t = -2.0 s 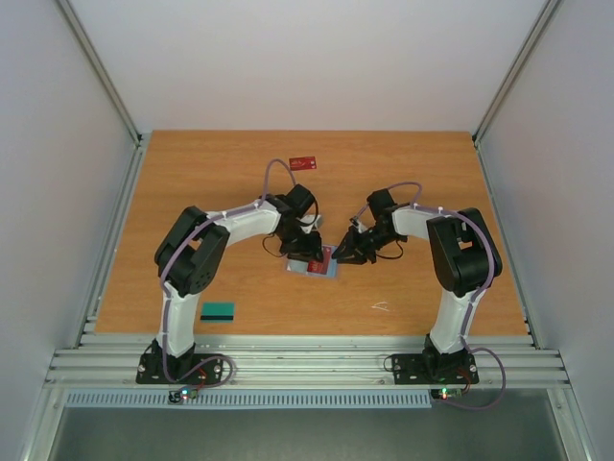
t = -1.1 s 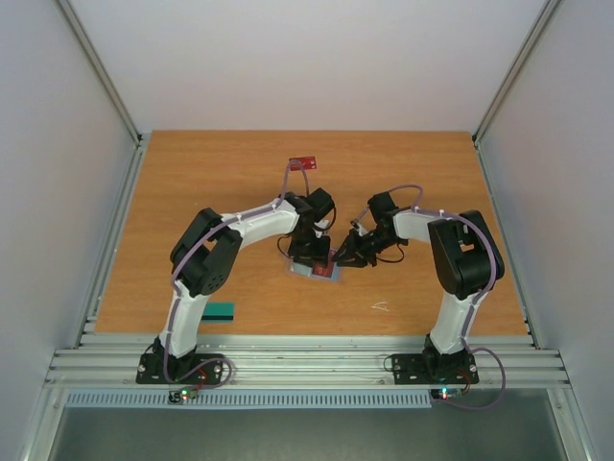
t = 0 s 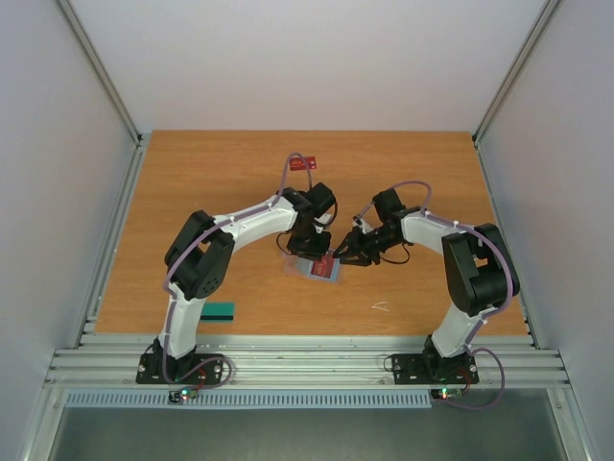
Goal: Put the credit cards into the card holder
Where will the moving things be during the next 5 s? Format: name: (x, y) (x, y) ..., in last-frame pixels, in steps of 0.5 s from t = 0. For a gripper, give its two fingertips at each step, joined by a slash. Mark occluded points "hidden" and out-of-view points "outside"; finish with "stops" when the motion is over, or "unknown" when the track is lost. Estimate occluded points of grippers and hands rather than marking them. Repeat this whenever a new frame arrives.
card holder with clear blue sleeves: (312, 266) (312, 267) (313, 267) (315, 268) (315, 268) (314, 268) (314, 267) (317, 267) (327, 268) (329, 271) (322, 272)
red credit card: (323, 265) (323, 265) (324, 265) (326, 265) (327, 265) (326, 265) (326, 265) (328, 266) (337, 267) (337, 269) (326, 271)
robot's left gripper: (320, 261)/(322, 262) (319, 265)/(319, 265) (320, 266)/(320, 266) (321, 266)/(321, 266) (322, 266)/(322, 266) (322, 266)/(322, 266) (324, 266)/(324, 266) (328, 267)/(328, 267) (320, 254)/(321, 254) (312, 267)/(313, 267) (313, 276)/(313, 276)
robot's right gripper: (333, 258)/(339, 260) (333, 260)/(339, 261) (331, 261)/(338, 263) (332, 263)/(338, 266) (331, 264)/(337, 266) (330, 262)/(336, 264) (330, 267)/(332, 268) (332, 268)/(332, 268) (341, 269)/(341, 269) (343, 271)/(344, 271) (325, 271)/(329, 270)

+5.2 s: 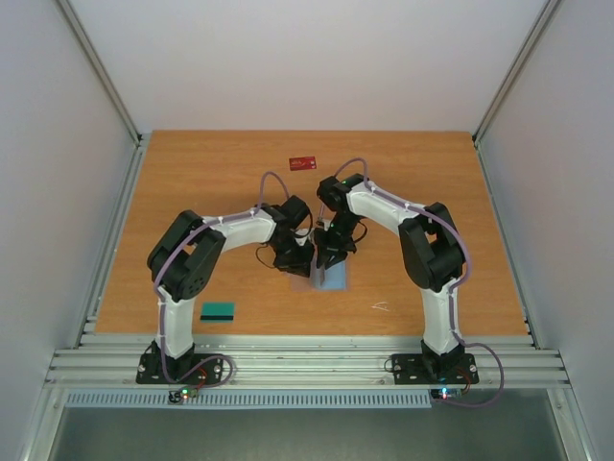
red credit card: (320, 272) hidden (306, 272) stops
teal credit card with black stripe: (218, 311) (218, 311) (218, 311) (218, 311) (218, 311) (219, 311) (226, 312) (254, 320) (272, 325) stops
robot's left gripper: (312, 276)/(313, 276) (301, 249)/(302, 249) (260, 261)/(262, 261) (214, 288)/(242, 282) (195, 302)/(222, 289) (200, 309)/(219, 295) (211, 312)/(231, 299) (243, 315)/(264, 307) (269, 314)/(291, 308) (262, 308)/(285, 303) (252, 337)/(273, 329)
robot's right gripper: (318, 269)/(323, 268) (307, 263)/(312, 263) (295, 265)/(303, 265) (302, 265)/(311, 264) (319, 287)/(329, 286) (326, 289)/(336, 286) (329, 295)/(339, 293) (335, 304)/(345, 302) (336, 306)/(346, 305) (330, 304)/(338, 303) (303, 313)/(309, 311)

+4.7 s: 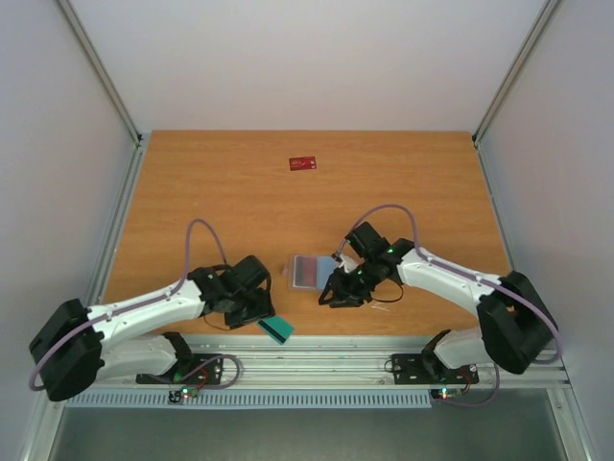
teal credit card with black stripe: (275, 327) (276, 327) (276, 327) (276, 327) (275, 327) (275, 328) (277, 326) (278, 323) (282, 306) (303, 273) (307, 267)
robot's left gripper: (254, 322)/(277, 316) (259, 336)/(279, 327) (266, 336)/(284, 327) (266, 346)/(284, 336) (272, 343)/(285, 335) (270, 341)/(282, 334) (272, 338)/(282, 331) (276, 328)/(279, 326) (276, 313)/(276, 313) (303, 274)/(303, 274) (314, 262)/(314, 262)
robot's right gripper: (321, 306)/(328, 304) (293, 317)/(298, 315) (286, 321)/(290, 319) (284, 323)/(287, 322) (285, 327)/(288, 326) (285, 329)/(288, 327) (284, 331)/(288, 330) (284, 332)/(287, 331) (289, 321)/(292, 320) (328, 273)/(333, 272) (336, 269)/(342, 269)

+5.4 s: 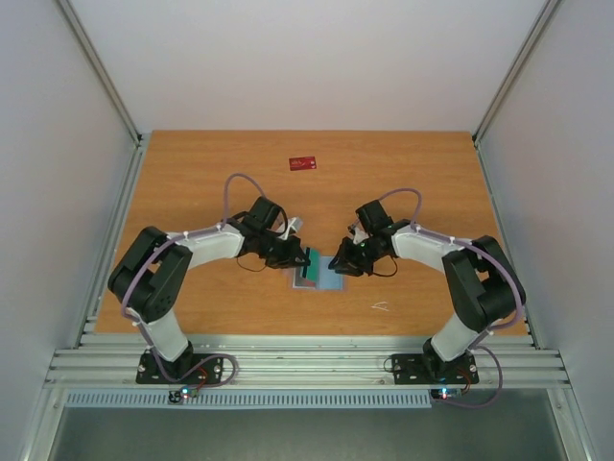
teal credit card with black stripe: (310, 264) (309, 266) (307, 270) (307, 272) (310, 270) (314, 267) (318, 266) (320, 267) (320, 270) (320, 275) (323, 277)
robot's left gripper: (311, 264)/(311, 264) (311, 267)/(311, 267) (308, 271)/(308, 271) (310, 271)/(310, 271) (311, 272)/(311, 272) (315, 268)/(315, 268) (318, 266)/(318, 266) (321, 268)/(321, 268) (322, 271)/(322, 271) (321, 276)/(321, 276) (324, 278)/(324, 278)
robot's right gripper: (330, 269)/(335, 270) (328, 271)/(333, 272) (330, 270)/(335, 271) (337, 267)/(343, 267) (340, 273)/(346, 272) (338, 273)/(344, 272) (338, 273)/(343, 272) (338, 273)/(343, 273) (338, 273)/(343, 273) (337, 274)/(342, 275) (340, 285)/(347, 285)

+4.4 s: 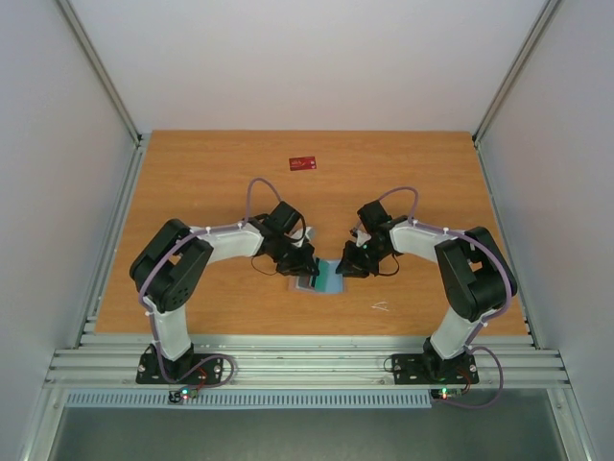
robot's left gripper: (320, 275)/(320, 275) (324, 278)/(324, 278) (320, 281)/(324, 280) (308, 277)/(323, 276) (306, 278)/(309, 278) (307, 280)/(307, 280) (308, 280)/(308, 280) (312, 283)/(312, 283) (319, 282)/(319, 282) (307, 277)/(310, 278) (304, 279)/(306, 279)
robot's right gripper: (337, 274)/(342, 275) (338, 282)/(345, 281) (347, 292)/(353, 291) (348, 290)/(355, 288) (349, 287)/(356, 286) (350, 286)/(356, 285) (340, 288)/(345, 287) (339, 288)/(345, 288) (340, 288)/(346, 287) (346, 284)/(353, 282) (332, 282)/(337, 281)

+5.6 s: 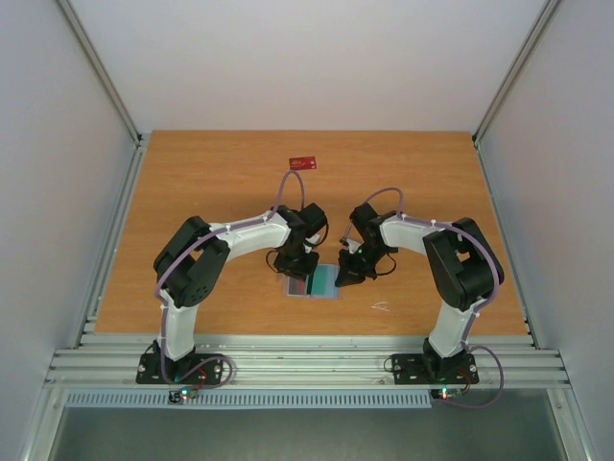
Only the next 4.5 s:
teal credit card with black stripe: (317, 280) (322, 280) (325, 280) (326, 281) (327, 281) (327, 281) (329, 280) (326, 279) (318, 279) hidden
robot's left gripper: (306, 281)/(307, 281) (311, 284)/(312, 284) (312, 284)/(315, 284) (311, 277)/(315, 278) (312, 278)/(312, 278) (316, 283)/(316, 283) (319, 284)/(319, 284) (320, 282)/(320, 282) (298, 257)/(298, 257) (270, 253)/(271, 253)
robot's right gripper: (337, 286)/(337, 286) (337, 286)/(337, 286) (337, 286)/(337, 286) (343, 285)/(346, 284) (329, 275)/(337, 275) (329, 279)/(337, 280) (328, 280)/(336, 280) (326, 276)/(333, 277) (316, 272)/(322, 271) (286, 257)/(294, 256)

